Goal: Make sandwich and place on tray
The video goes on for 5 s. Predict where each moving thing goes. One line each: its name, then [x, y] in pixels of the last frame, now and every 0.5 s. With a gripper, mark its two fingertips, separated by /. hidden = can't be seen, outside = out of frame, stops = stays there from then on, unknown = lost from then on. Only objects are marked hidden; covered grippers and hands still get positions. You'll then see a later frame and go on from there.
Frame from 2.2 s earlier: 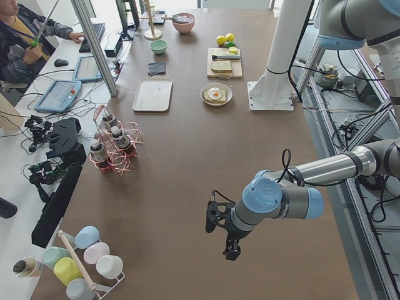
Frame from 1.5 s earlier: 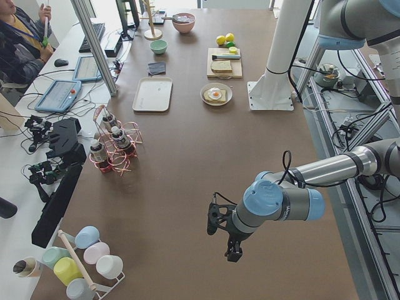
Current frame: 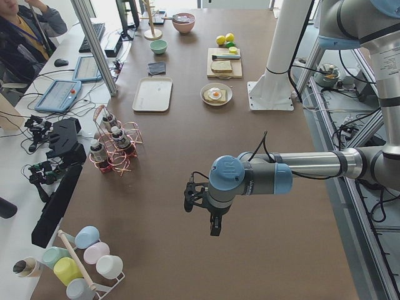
robot's left gripper: [213, 230]/[215, 205] [210, 226]/[212, 203] [207, 225]/[212, 202] [207, 225]/[213, 203] [207, 225]/[214, 203] [207, 224]/[213, 202] stops
robot's right gripper: [211, 5]/outside [211, 5]/outside [212, 5]/outside [212, 5]/outside [212, 5]/[209, 0] [211, 6]/[209, 1] [211, 7]/[209, 2] [211, 8]/[208, 3] [212, 10]/[208, 7] [213, 21]/[211, 18] [217, 37]/[216, 33]

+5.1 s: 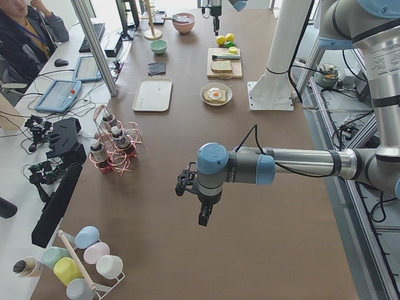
plain bread slice: [221, 66] [221, 66] [221, 66] [221, 66] [221, 66] [221, 66] [220, 67] [217, 70] [217, 78] [216, 86] [216, 90]
robot's right gripper: [218, 38]/[216, 35] [220, 53]/[219, 49] [222, 62]/[221, 59] [223, 66]/[223, 63] [224, 67]/[223, 64] [223, 66]/[223, 65] [222, 63]/[222, 63] [219, 67]/[219, 67] [220, 78]/[220, 77] [219, 86]/[219, 86] [219, 88]/[219, 88]

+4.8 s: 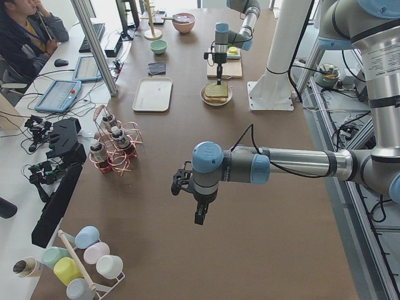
robot's left gripper: [201, 221]/[207, 199] [201, 220]/[207, 198] [199, 213]/[204, 193] [195, 181]/[199, 162] [198, 146]/[199, 131] [207, 126]/[208, 114] [212, 114]/[213, 104] [218, 110]/[218, 102] [219, 109]/[219, 104] [220, 107]/[220, 106] [216, 104]/[216, 103]
robot's right gripper: [219, 87]/[219, 87] [219, 89]/[219, 89] [218, 89]/[218, 87] [208, 74]/[210, 71] [202, 54]/[203, 51] [203, 40]/[202, 37] [206, 32]/[205, 29] [207, 30]/[206, 27] stops

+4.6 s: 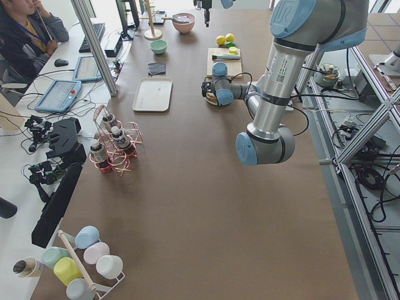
plain bread slice: [219, 91] [207, 88] [192, 85] [170, 84] [157, 89] stops
round beige plate: [219, 94] [207, 90] [192, 86] [170, 87] [157, 91] stops
bread slice with fried egg: [217, 94] [206, 91] [191, 87] [169, 87] [156, 92] stops
robot's left gripper: [220, 106]/[220, 106] [213, 103]/[213, 103] [194, 97]/[194, 97] [171, 98]/[171, 97] [158, 102]/[158, 102] [156, 103]/[156, 103] [155, 108]/[155, 100] [166, 108]/[165, 96] [176, 116]/[178, 103] [175, 145]/[183, 131] [193, 196]/[203, 178]
robot's right gripper: [208, 29]/[207, 26] [209, 29]/[207, 26] [210, 28]/[208, 25] [210, 25]/[207, 22] [209, 22]/[207, 20] [209, 22]/[207, 19] [209, 22]/[207, 19] [210, 21]/[208, 18] [211, 20]/[209, 17] [211, 17]/[209, 14] [214, 14]/[212, 10]

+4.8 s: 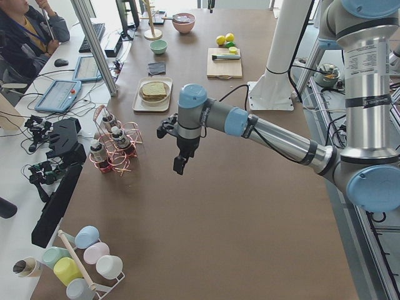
robot's left gripper: [180, 171]/[190, 156] [204, 213]/[213, 193] [206, 221]/[213, 199] [208, 222]/[215, 200] [209, 222]/[215, 200] [211, 222]/[217, 200] [209, 216]/[215, 194] stops
robot's right gripper: [212, 16]/[210, 12] [214, 12]/[211, 8] [212, 6]/[210, 1] stops

